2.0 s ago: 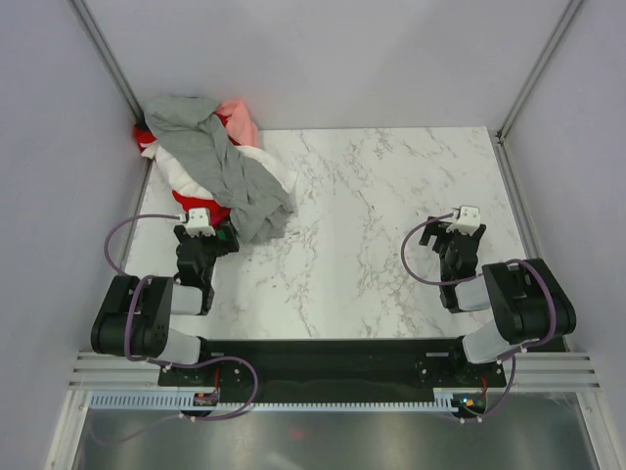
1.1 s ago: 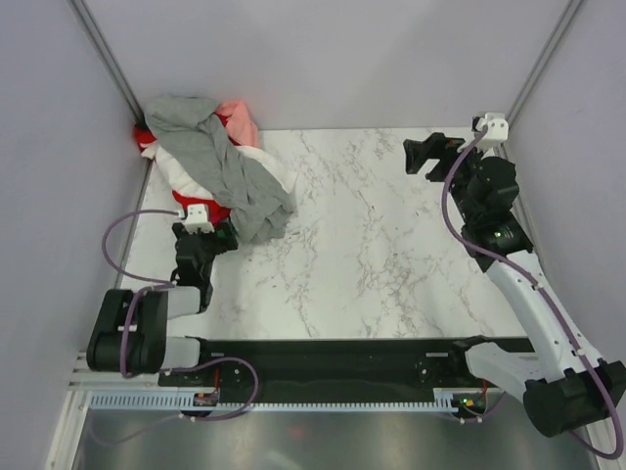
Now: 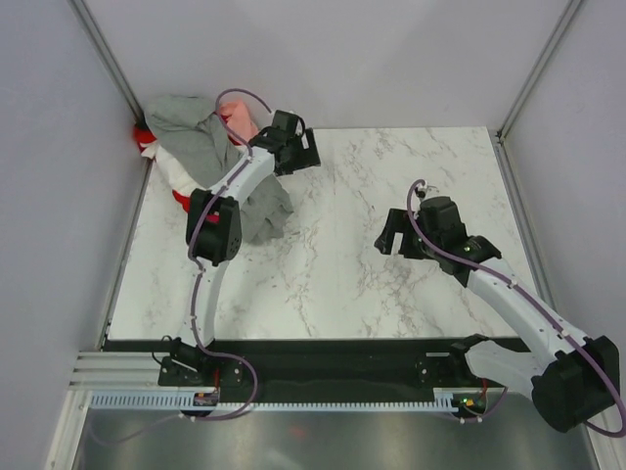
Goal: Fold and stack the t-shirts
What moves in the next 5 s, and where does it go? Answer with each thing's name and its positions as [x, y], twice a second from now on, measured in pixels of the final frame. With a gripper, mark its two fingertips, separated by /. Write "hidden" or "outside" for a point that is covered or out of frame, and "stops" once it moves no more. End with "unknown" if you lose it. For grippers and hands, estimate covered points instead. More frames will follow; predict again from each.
grey t-shirt: [223, 168] [171, 171] [159, 177] [161, 181] [161, 181] [161, 181] [160, 183] [182, 179] [327, 188] [352, 215] [350, 215]
white t-shirt: [213, 171] [176, 188] [166, 192] stops
salmon pink t-shirt: [238, 125] [220, 138] [216, 148] stops
robot's left gripper: [293, 171]/[318, 164] [244, 202]/[263, 189] [200, 184]/[226, 168] [163, 170]/[187, 155] [164, 164]/[164, 164] [152, 143]/[175, 128] [184, 171]/[185, 171] [177, 103]/[177, 103] [313, 148]/[335, 155] [284, 229]/[316, 236] [316, 167]/[344, 165]
robot's right gripper: [376, 243]/[405, 247] [377, 246]/[406, 249] [378, 246]/[407, 248] [381, 247]/[411, 250] [382, 250]/[413, 252] [382, 250]/[413, 253] [383, 254]/[414, 255] [384, 251]/[416, 254] [423, 216]/[460, 226] [405, 235]/[439, 242] [379, 255]/[409, 262]

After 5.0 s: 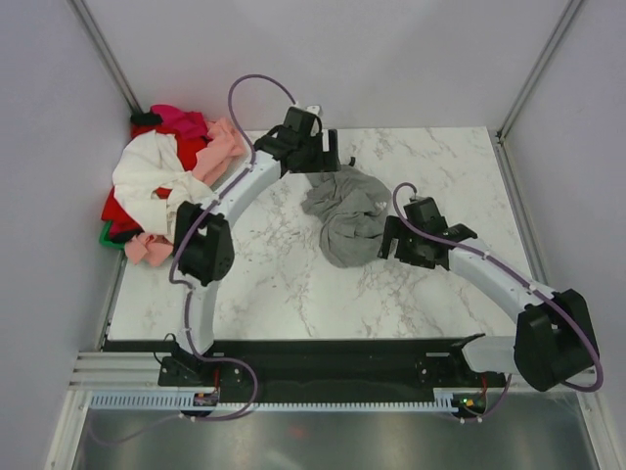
grey t-shirt: [350, 215] [350, 215] [356, 182] [346, 211] [339, 223] [338, 223] [338, 222] [335, 219] [327, 231] [325, 235] [325, 235]
robot's left gripper: [312, 170]/[339, 169] [344, 183]/[354, 181] [312, 136]/[312, 136] [224, 204]/[251, 194] [221, 272]/[244, 257] [274, 255]/[299, 249] [289, 252]/[289, 252] [246, 257]/[246, 257] [217, 308]/[240, 295] [234, 265]/[252, 253] [229, 249]/[241, 242]
robot's right gripper: [380, 255]/[410, 262] [373, 249]/[387, 253] [427, 191]/[427, 191] [448, 209]/[473, 222] [430, 235]/[461, 251] [419, 244]/[449, 257] [412, 245]/[441, 257] [363, 247]/[390, 255] [364, 248]/[392, 256] [370, 264]/[397, 271] [366, 258]/[392, 264]

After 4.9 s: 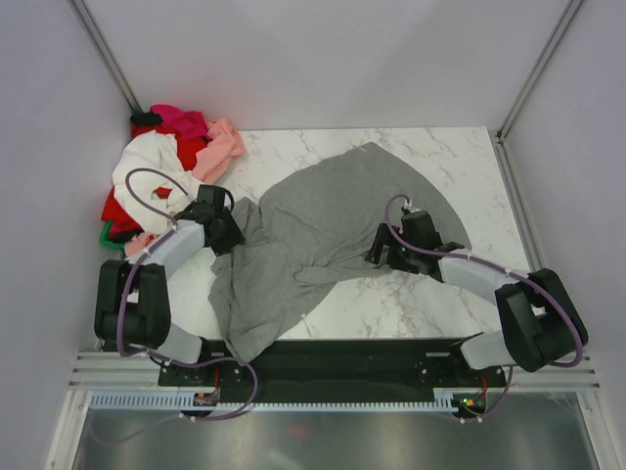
robot's left gripper: [231, 249]/[242, 242] [233, 249]/[243, 243] [240, 245]/[240, 245] [237, 242]/[239, 241] [238, 243]/[240, 242] [239, 245]/[239, 245] [232, 214]/[232, 214] [233, 240]/[233, 240] [232, 246]/[232, 246] stops
robot's right gripper: [367, 259]/[393, 265] [364, 256]/[389, 261] [363, 255]/[388, 260] [362, 255]/[388, 260] [362, 255]/[388, 260] [362, 255]/[388, 260] [415, 219]/[443, 234] [456, 246]/[475, 265] [462, 241]/[462, 241] [453, 157]/[476, 168] [454, 194]/[477, 207]

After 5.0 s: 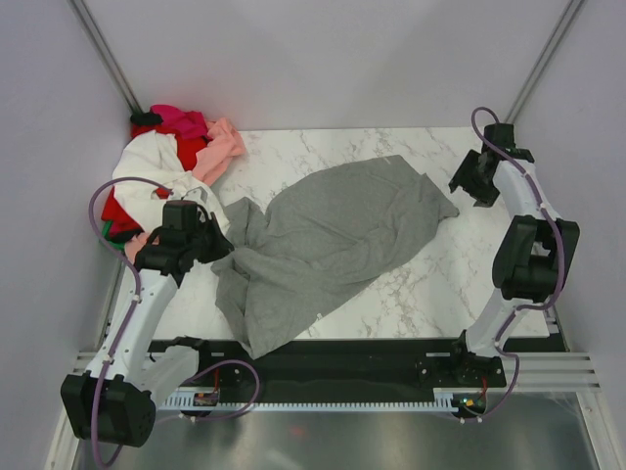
robot's right gripper: [453, 191]/[474, 204] [433, 183]/[444, 191] [435, 186]/[441, 190] [436, 192]/[446, 198] [431, 192]/[442, 198] [432, 187]/[444, 192] [435, 188]/[442, 191] [437, 198]/[437, 198] [442, 180]/[442, 180] [452, 169]/[452, 169] [431, 187]/[452, 197]

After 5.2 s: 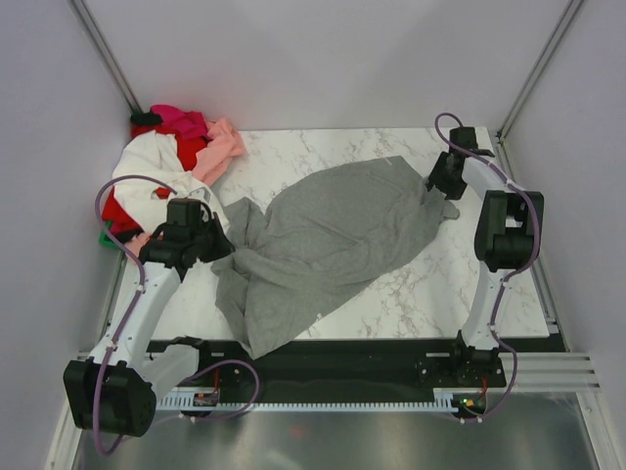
grey t-shirt: [321, 242] [321, 242] [321, 242] [321, 241] [302, 219] [317, 201] [315, 205] [274, 233] [293, 284] [324, 275] [343, 261]
robot's left gripper: [233, 248]/[233, 248] [233, 248]/[233, 248] [233, 247]/[233, 247] [233, 247]/[233, 247] [200, 180]/[200, 180] [68, 139]/[68, 139] [66, 73]/[66, 73] outside outside [213, 4]/[213, 4] [265, 126]/[275, 126]
robot's right gripper: [431, 190]/[447, 197] [436, 193]/[440, 195] [441, 189]/[443, 190] [445, 189]/[445, 189] [471, 154]/[471, 154] [585, 97]/[585, 97] [546, 82]/[546, 82] outside outside [529, 115]/[529, 115] [459, 148]/[470, 153]

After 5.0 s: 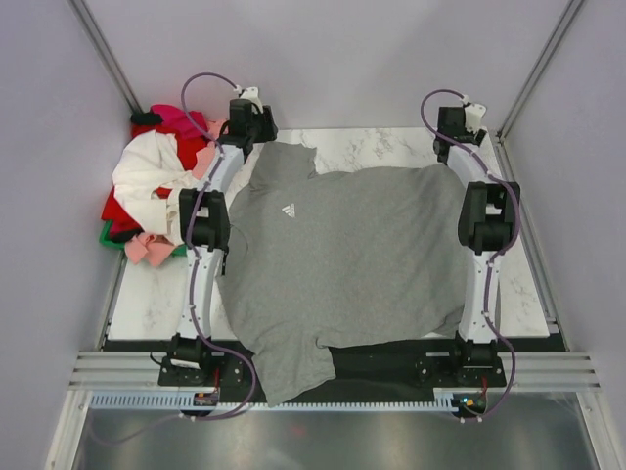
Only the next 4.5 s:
grey t-shirt: [344, 260] [344, 260] [345, 259] [348, 249] [352, 226] stops
robot's left gripper: [263, 129]/[277, 128] [232, 98]/[261, 92] [258, 186]/[280, 174] [267, 162]/[285, 149] [251, 129]/[266, 112] [228, 155]/[248, 140] [244, 268]/[263, 254] [249, 289]/[270, 276] [256, 306]/[274, 297] [262, 325]/[284, 317]
robot's right gripper: [453, 148]/[472, 156] [448, 139]/[477, 152] [426, 183]/[453, 194] [430, 155]/[453, 168] [426, 140]/[447, 153] [475, 165]/[503, 187] [478, 272]/[499, 298] [479, 284]/[486, 294] [483, 286]/[483, 286] [483, 285]/[483, 285]

